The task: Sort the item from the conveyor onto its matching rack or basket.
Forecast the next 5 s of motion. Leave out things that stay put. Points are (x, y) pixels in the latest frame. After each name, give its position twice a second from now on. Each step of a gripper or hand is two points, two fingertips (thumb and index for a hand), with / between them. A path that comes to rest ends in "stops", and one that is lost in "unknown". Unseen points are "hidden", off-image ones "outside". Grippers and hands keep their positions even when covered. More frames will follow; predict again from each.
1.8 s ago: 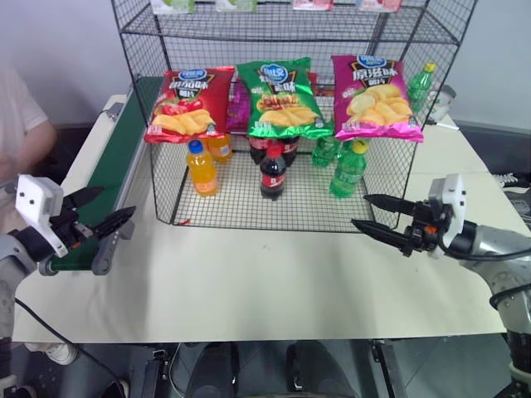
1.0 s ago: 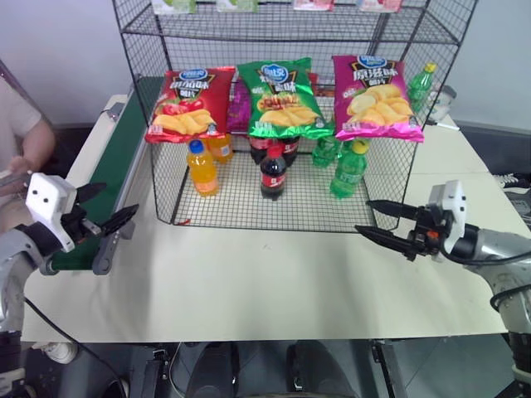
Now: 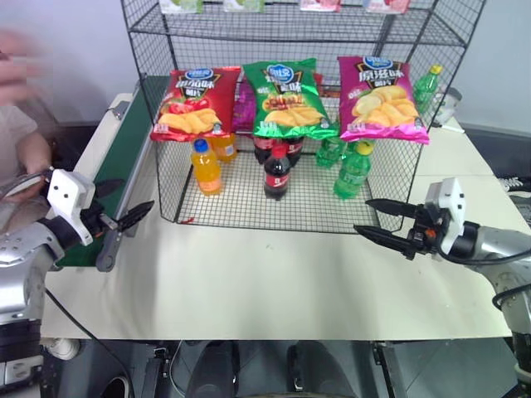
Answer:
green chip bag: (289, 100) (290, 100) (178, 84) (66, 68) (62, 58) (116, 52) (148, 76) (158, 89) (158, 88) (159, 87) (155, 92)
left gripper: (125, 181)/(154, 201) (134, 180)/(162, 201) (143, 178)/(170, 199) (153, 175)/(179, 197) (146, 172)/(172, 194) (138, 170)/(165, 192) (137, 167)/(164, 189) (123, 172)/(154, 193) (113, 180)/(147, 201) (112, 188)/(145, 210) (112, 188)/(144, 210)
right gripper: (365, 201)/(353, 226) (373, 208)/(362, 232) (376, 202)/(363, 227) (379, 197)/(364, 221) (366, 187)/(351, 210) (354, 180)/(339, 204) (342, 189)/(330, 214) (324, 198)/(317, 225) (315, 199)/(311, 227) stops
human hand: (40, 91)/(48, 68) (270, 70)/(274, 53) outside outside outside (95, 15)/(100, 11) (136, 60)/(146, 56) (156, 95)/(163, 86) (151, 96)/(157, 88) (140, 95)/(146, 89) (140, 108)/(147, 103)

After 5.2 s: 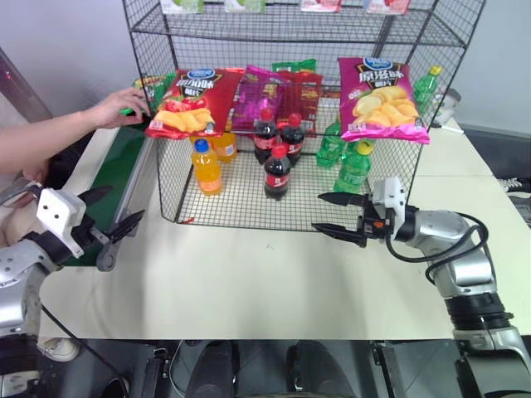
green chip bag: (153, 96) (139, 111) (130, 128) (117, 151) (108, 175) (96, 203) (83, 227) (78, 221) (133, 264) (178, 229) (206, 217)
left gripper: (113, 187)/(144, 210) (97, 192)/(131, 218) (65, 195)/(98, 231) (47, 205)/(79, 239) (40, 218)/(70, 251) (47, 222)/(73, 254) (61, 222)/(71, 252) (75, 233)/(73, 238) (119, 241)/(118, 245) (152, 209)/(149, 214) (165, 193)/(164, 201)
right gripper: (318, 197)/(311, 225) (307, 210)/(306, 242) (290, 211)/(292, 257) (287, 206)/(288, 251) (285, 206)/(286, 251) (286, 206)/(286, 250) (289, 205)/(289, 248) (293, 201)/(290, 243) (295, 197)/(292, 240) (291, 213)/(298, 249) (280, 208)/(285, 238)

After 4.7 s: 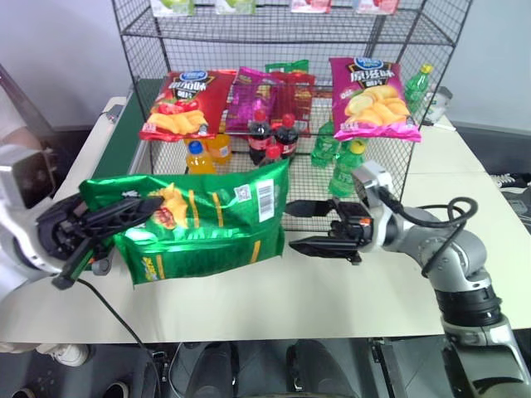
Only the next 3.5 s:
green chip bag: (192, 222) (215, 213) (238, 203) (259, 176) (278, 134) (297, 91) (289, 88) (281, 85)
left gripper: (164, 199)/(161, 204) (165, 190)/(167, 200) (166, 180)/(172, 196) (154, 169)/(165, 187) (150, 171)/(168, 192) (146, 172)/(171, 197) (150, 174)/(175, 197) (151, 173)/(178, 196)
right gripper: (282, 208)/(288, 244) (279, 208)/(283, 235) (276, 209)/(278, 225) (275, 187)/(275, 194) (290, 141)/(289, 146) (304, 95)/(302, 99) (296, 89)/(294, 93) (291, 80)/(288, 84)

